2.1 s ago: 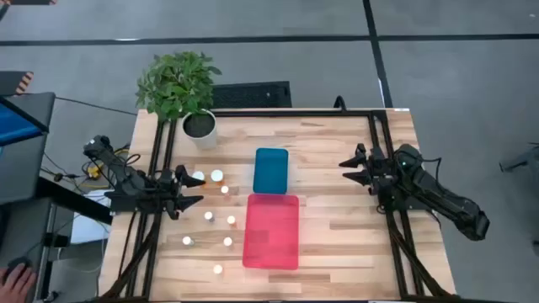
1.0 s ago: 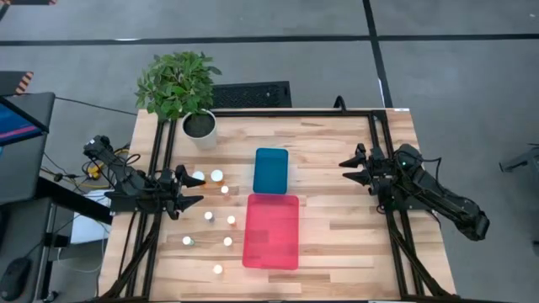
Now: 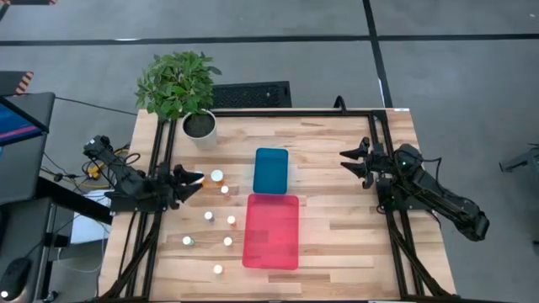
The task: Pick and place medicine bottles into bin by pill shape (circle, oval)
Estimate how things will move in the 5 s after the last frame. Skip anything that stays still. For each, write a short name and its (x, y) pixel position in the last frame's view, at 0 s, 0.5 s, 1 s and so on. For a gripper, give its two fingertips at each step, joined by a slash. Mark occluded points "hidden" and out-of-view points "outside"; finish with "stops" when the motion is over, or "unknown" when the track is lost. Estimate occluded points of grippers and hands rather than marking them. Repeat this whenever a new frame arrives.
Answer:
robot's left gripper: (204, 175)/(202, 184) (186, 150)/(179, 154) (196, 181)/(198, 193) (199, 207)/(205, 221) (210, 201)/(212, 215) (208, 205)/(209, 220) (209, 211)/(209, 226) (212, 208)/(212, 223) (211, 210)/(211, 222) (210, 214)/(210, 220) (218, 199)/(219, 205)

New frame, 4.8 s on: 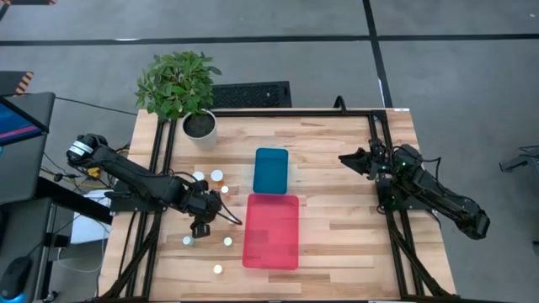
small white-capped medicine bottle: hidden (233, 165) hidden hidden hidden hidden hidden hidden (277, 166) stops
robot's left gripper: (213, 211)/(213, 217) (233, 160)/(235, 167) (270, 146)/(271, 152) (276, 156)/(277, 162) (279, 161)/(279, 166) (279, 161)/(279, 167) (281, 157)/(280, 168) (267, 149)/(267, 163) (218, 161)/(218, 175) (214, 170)/(213, 187) (220, 170)/(217, 186)

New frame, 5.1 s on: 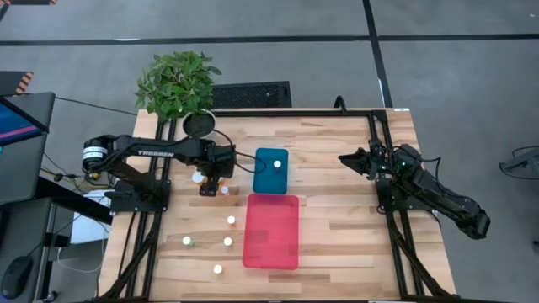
large orange medicine bottle: (217, 178) (217, 178) (219, 177) (231, 160) (254, 155) hidden hidden hidden hidden (266, 160) (266, 160)
robot's left gripper: (220, 169)/(217, 185) (219, 170)/(217, 183) (219, 168)/(218, 179) (224, 156)/(225, 167) (253, 140)/(255, 152) (263, 146)/(263, 158) (267, 151)/(266, 162) (268, 149)/(267, 160) (267, 151)/(265, 162) stops

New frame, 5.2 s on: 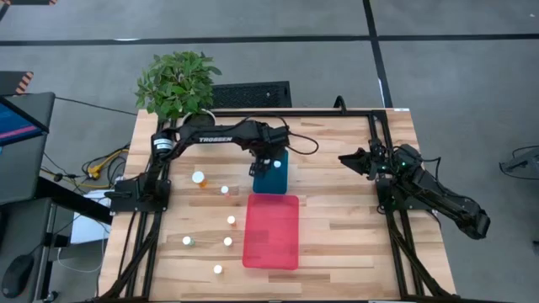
robot's left gripper: (266, 150)/(263, 166) (259, 144)/(259, 162) (209, 150)/(213, 168) (197, 165)/(203, 181) (198, 165)/(202, 181) (197, 167)/(201, 183) (197, 168)/(201, 184) (198, 171)/(200, 180) (202, 167)/(205, 176) (196, 168)/(202, 182) (198, 166)/(203, 184)

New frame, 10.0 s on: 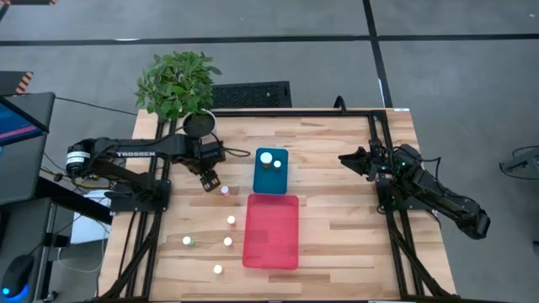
large orange medicine bottle: hidden (237, 165) hidden hidden hidden hidden hidden hidden hidden hidden (264, 178)
robot's left gripper: (207, 167)/(213, 176) (229, 157)/(236, 166) (263, 163)/(266, 174) (265, 165)/(266, 176) (266, 165)/(266, 176) (265, 166)/(265, 178) (264, 167)/(264, 178) (264, 171)/(263, 182) (264, 170)/(264, 184) (265, 164)/(265, 181) (252, 165)/(255, 184)

